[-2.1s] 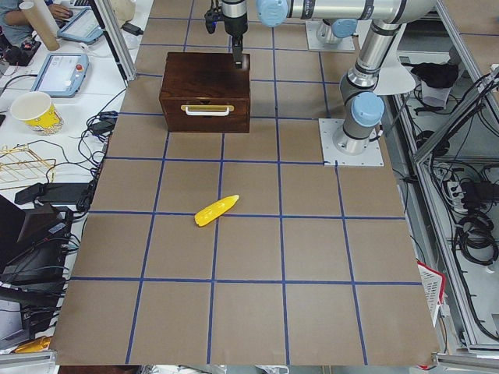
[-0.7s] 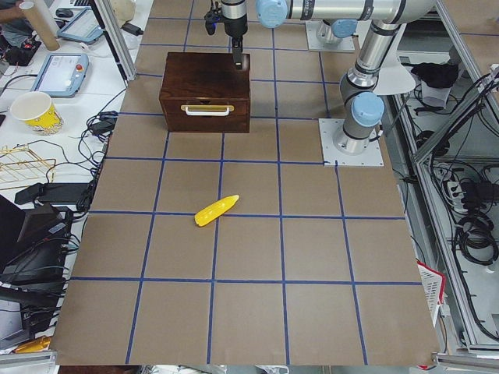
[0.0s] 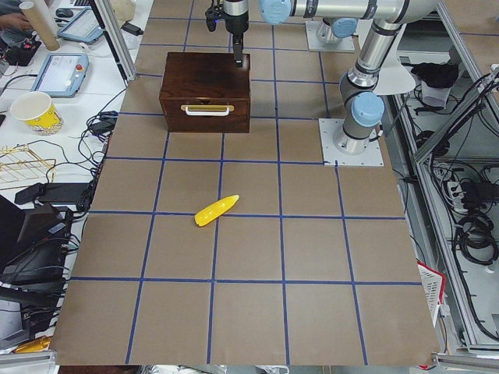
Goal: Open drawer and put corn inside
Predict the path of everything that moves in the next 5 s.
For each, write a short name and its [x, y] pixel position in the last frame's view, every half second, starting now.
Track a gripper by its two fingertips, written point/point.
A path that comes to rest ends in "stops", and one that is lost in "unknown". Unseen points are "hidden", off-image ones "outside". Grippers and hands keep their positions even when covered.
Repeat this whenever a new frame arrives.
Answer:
robot's left gripper: [239, 67]/[240, 51] [237, 74]/[236, 58] [230, 91]/[226, 74] [219, 113]/[217, 94] [208, 128]/[209, 108] [202, 132]/[204, 112] stops

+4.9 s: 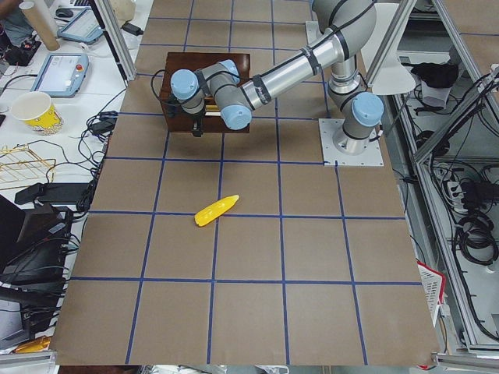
wooden drawer with white handle: [206, 102] [206, 103] [206, 104] [206, 106] [205, 108] [205, 111] [205, 114] [204, 118] [204, 121] stops
robot's left gripper: [201, 133]/[203, 112] [201, 135]/[203, 114] [199, 137]/[202, 116] [199, 139]/[202, 119] [198, 141]/[201, 121] [198, 146]/[201, 125] [198, 152]/[202, 131] [196, 155]/[200, 134] [193, 158]/[198, 137] [193, 161]/[198, 140] [193, 163]/[198, 141]

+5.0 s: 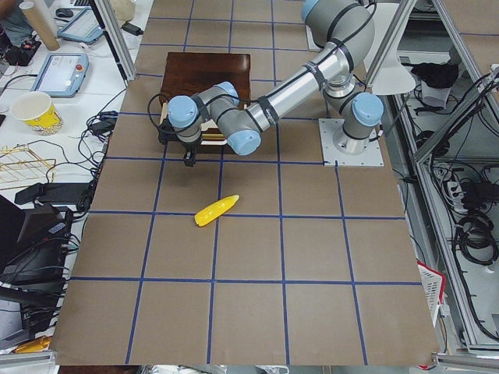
yellow corn cob: [215, 210] [215, 210] [215, 210] [215, 210] [215, 210] [215, 210] [215, 210] [215, 210] [209, 203] [197, 188] [190, 155]
robot's left gripper: [193, 163]/[198, 141] [196, 163]/[199, 142] [206, 186]/[203, 163] [216, 200]/[210, 178] [218, 214]/[212, 193] [219, 220]/[211, 200] [218, 221]/[210, 202] [216, 218]/[212, 208] [208, 214]/[206, 209] [195, 198]/[194, 192] [185, 162]/[185, 156]

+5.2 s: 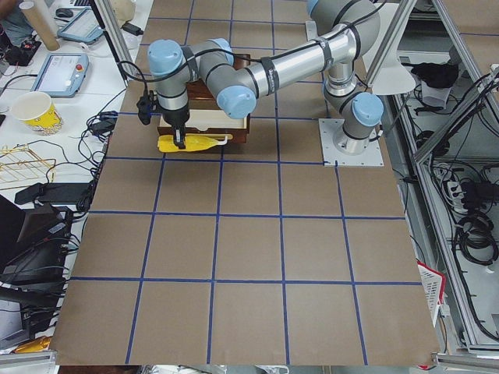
yellow corn cob: [188, 143] [190, 123] [193, 104] [196, 109] [199, 114] [200, 118] [199, 122] stops
robot's left gripper: [183, 148]/[183, 143] [184, 118]/[184, 113] [189, 108]/[190, 103] [195, 114]/[197, 109] [197, 120]/[198, 115] [195, 126]/[197, 120] [194, 130]/[197, 116] [190, 126]/[196, 107] [190, 115]/[195, 97] [196, 89]/[201, 72] [205, 72]/[210, 56]

